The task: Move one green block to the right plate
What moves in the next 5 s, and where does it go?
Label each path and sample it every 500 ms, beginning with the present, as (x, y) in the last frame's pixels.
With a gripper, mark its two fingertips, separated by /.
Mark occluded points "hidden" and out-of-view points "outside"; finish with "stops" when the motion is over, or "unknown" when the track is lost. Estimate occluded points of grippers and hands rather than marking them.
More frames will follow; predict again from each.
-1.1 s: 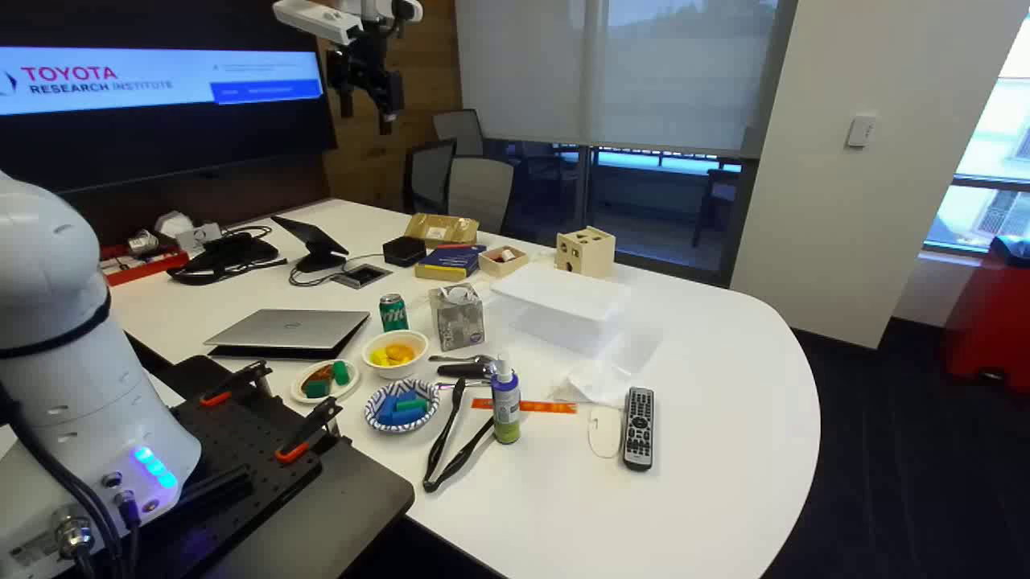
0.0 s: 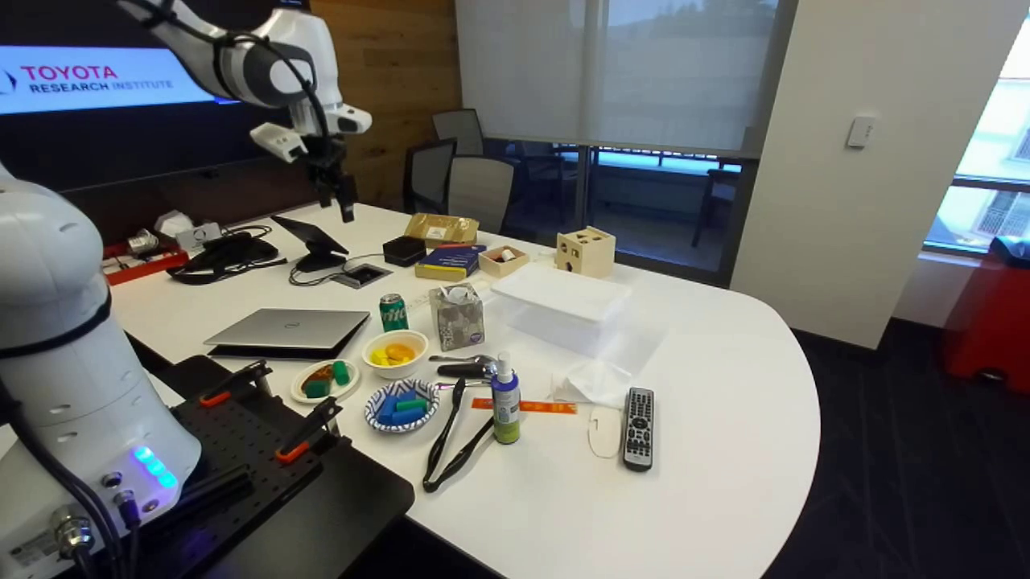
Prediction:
gripper: (350, 220)/(328, 206) (310, 302)/(308, 284) (315, 338)/(321, 315) (326, 354)/(327, 330) (335, 360)/(328, 337) (337, 364)/(328, 341) (335, 374)/(328, 352) (347, 374)/(339, 352) (345, 379)/(338, 357) (348, 381)/(342, 363) (349, 378)/(344, 363)

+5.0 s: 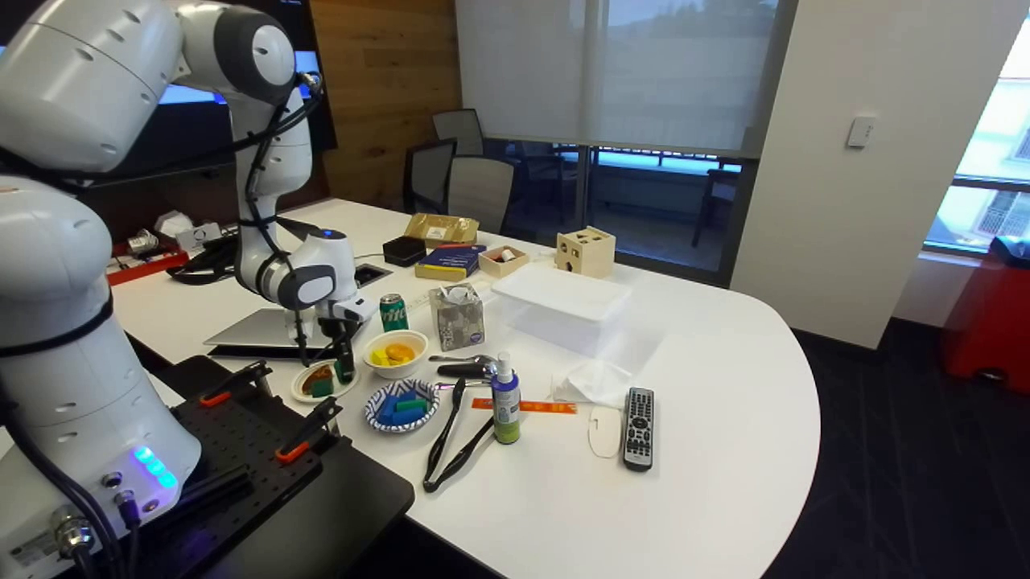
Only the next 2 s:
green block: (344, 372) (356, 366) (379, 372) (394, 381) (402, 389)
gripper: (349, 378)/(344, 363) (360, 371)/(357, 356) (381, 384)/(384, 368) (396, 392)/(400, 375) (392, 392)/(398, 368)

